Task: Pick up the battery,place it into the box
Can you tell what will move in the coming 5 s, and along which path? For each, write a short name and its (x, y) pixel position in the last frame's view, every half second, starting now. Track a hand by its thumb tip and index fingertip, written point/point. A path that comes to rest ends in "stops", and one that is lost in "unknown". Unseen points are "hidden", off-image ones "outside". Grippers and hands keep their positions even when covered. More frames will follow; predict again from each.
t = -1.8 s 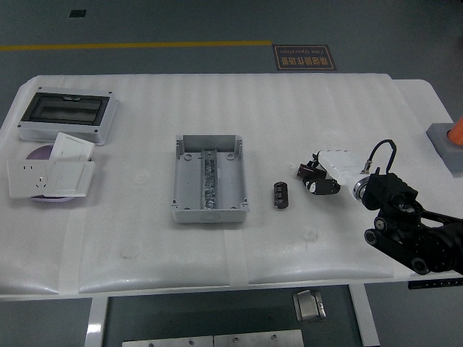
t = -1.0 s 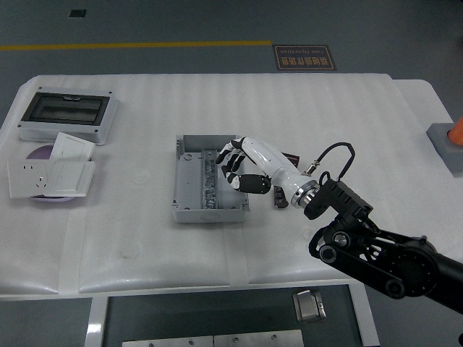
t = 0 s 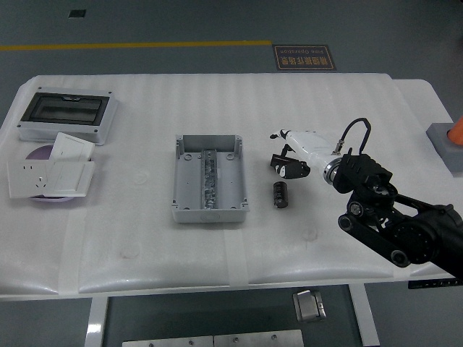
right robot hand: (275, 166)/(271, 137) (271, 178)/(276, 140) (271, 176)/(276, 145) (277, 176)/(281, 156) (275, 150)/(275, 142) (261, 137)/(256, 128) (270, 152)/(267, 129) (273, 170)/(278, 132) (267, 177)/(277, 135) (268, 178)/(277, 143) (279, 172)/(280, 156)

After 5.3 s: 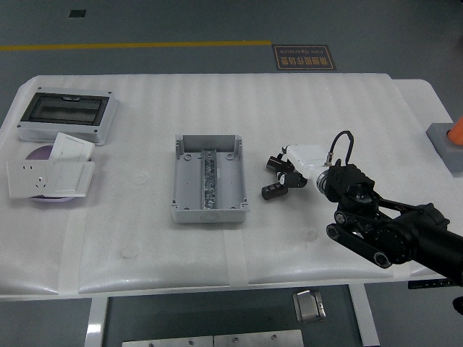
black cylindrical battery: (280, 166) (276, 169) (276, 170) (276, 169) (276, 170) (276, 170) (275, 157) (246, 149) (224, 155) (218, 166) (195, 183)
black cylindrical battery: (274, 191) (297, 220) (301, 223) (282, 202) (282, 203) (283, 204) (273, 190) hidden hidden hidden hidden
right robot hand: (279, 173)/(279, 157) (273, 176)/(275, 160) (272, 177)/(273, 161) (272, 178)/(273, 160) (272, 179)/(272, 160) (273, 178)/(273, 160) (272, 165)/(273, 148) (243, 158)/(244, 140) (221, 165)/(219, 146) (216, 176)/(211, 154) (206, 188)/(204, 147)

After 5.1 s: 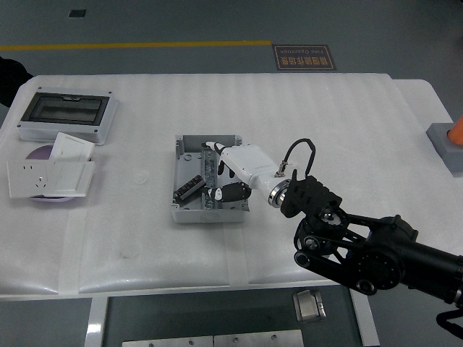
black cylindrical battery: hidden (259, 168) (267, 170) (273, 172) (274, 173) (274, 173) (275, 173) (268, 161) (240, 154) (211, 179) (209, 180)
right robot hand: (203, 190)/(203, 145) (247, 159)/(254, 113) (265, 174)/(266, 132) (265, 174)/(270, 135) (267, 182)/(271, 145) (268, 185)/(272, 152) (272, 186)/(273, 159) (268, 175)/(266, 148) (240, 170)/(237, 141) (214, 187)/(207, 149) (221, 170)/(224, 118)
human hand on the left: outside (201, 80)/(211, 81) (255, 159)/(275, 157) (196, 97)/(213, 94) (111, 47)/(118, 47) outside outside outside outside outside outside

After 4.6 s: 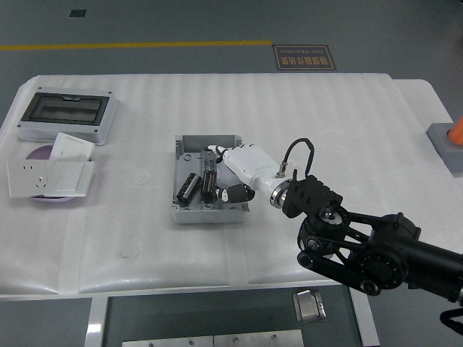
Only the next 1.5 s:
right robot hand: (213, 189)/(205, 149) (223, 165)/(229, 110) (305, 100)/(332, 51) (387, 56)/(431, 21)

